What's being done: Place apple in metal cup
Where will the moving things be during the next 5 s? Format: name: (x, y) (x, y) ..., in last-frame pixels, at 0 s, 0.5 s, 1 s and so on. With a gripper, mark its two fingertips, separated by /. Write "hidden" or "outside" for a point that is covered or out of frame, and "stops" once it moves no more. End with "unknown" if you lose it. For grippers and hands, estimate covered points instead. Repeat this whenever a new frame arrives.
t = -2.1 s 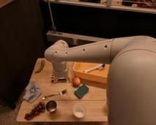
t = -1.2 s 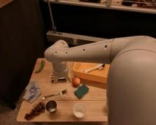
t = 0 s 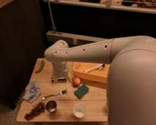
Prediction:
robot's right gripper: (55, 81)/(70, 80) (57, 79)/(72, 77) (61, 72)/(75, 72) (66, 72)/(80, 72) (70, 71)/(84, 72) (71, 72)/(85, 74) (69, 74)/(83, 75) (70, 76)/(83, 76) (70, 79)/(82, 79) (69, 81)/(81, 81) (69, 82)/(78, 81)

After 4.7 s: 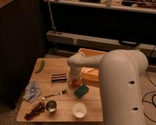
red apple: (76, 82) (74, 83) (69, 81) (62, 82) (59, 85) (56, 89) (53, 95) (51, 101) (51, 106) (50, 107) (49, 107)
robot's right gripper: (68, 82)/(80, 81) (71, 82)/(77, 81) (70, 79)/(71, 79) (60, 83)/(61, 83) (60, 83)/(61, 83) (54, 89)/(55, 88) (50, 94)/(51, 93) (50, 99)/(51, 99) (49, 105)/(50, 104) (47, 106)/(48, 105) (46, 106)/(48, 104)

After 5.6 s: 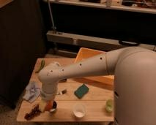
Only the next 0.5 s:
robot's right gripper: (40, 111)/(51, 99) (41, 110)/(55, 96)

